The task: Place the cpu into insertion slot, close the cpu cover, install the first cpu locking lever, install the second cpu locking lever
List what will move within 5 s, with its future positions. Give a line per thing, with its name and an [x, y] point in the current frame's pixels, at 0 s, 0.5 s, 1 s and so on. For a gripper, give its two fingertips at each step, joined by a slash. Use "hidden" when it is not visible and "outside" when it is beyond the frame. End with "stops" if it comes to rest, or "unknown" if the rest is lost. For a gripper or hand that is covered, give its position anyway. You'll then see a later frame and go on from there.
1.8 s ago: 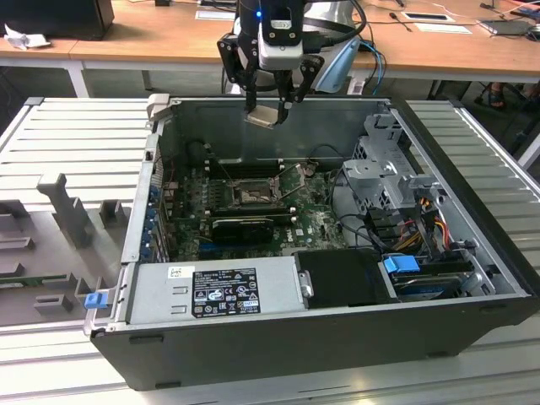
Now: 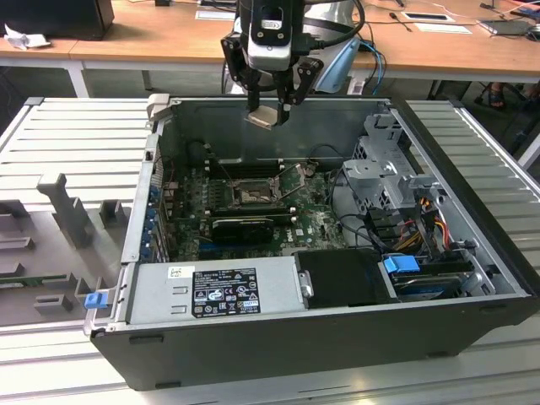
silver CPU chip: [266, 117] [266, 118] [266, 118] [267, 118] [267, 119] [268, 120] [268, 121] [268, 121] [269, 123] stops
gripper: [281, 123]/[256, 112] [281, 123]/[257, 112] [281, 125]/[258, 113] [281, 126]/[259, 113] [281, 127]/[261, 113] [280, 129]/[263, 114] [279, 130]/[265, 115] [279, 131]/[267, 115] [278, 133]/[269, 116] stops

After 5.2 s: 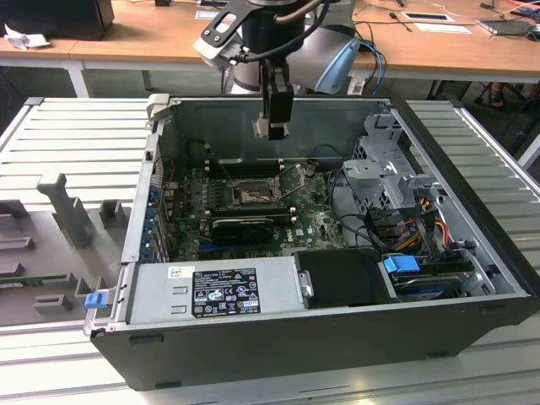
silver CPU chip: [270, 128] [270, 133] [270, 137] [270, 137] [269, 139] [269, 142] [268, 149] [268, 156] [266, 162] [264, 168] [262, 173]
gripper: [276, 140]/[271, 122] [275, 145]/[271, 127] [275, 148]/[271, 130] [275, 149]/[271, 131] [274, 150]/[270, 133] [274, 154]/[270, 137] [273, 160]/[269, 143] [272, 167]/[269, 149] [272, 173]/[268, 156] [268, 180]/[265, 163] [266, 185]/[263, 167]

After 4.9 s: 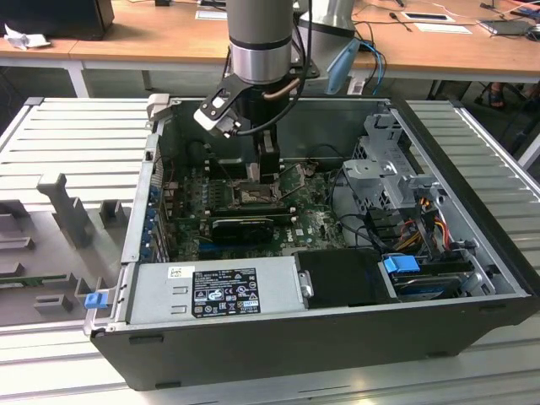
silver CPU chip: [262, 172] [261, 175] [260, 178] [259, 180] [258, 182] [257, 184] [256, 186] stops
gripper: [266, 184]/[263, 166] [265, 188]/[262, 170] [264, 193]/[261, 175] [263, 194]/[260, 176] [261, 193]/[258, 176] [260, 195]/[257, 178] [259, 196]/[257, 179] [259, 197]/[256, 180] stops

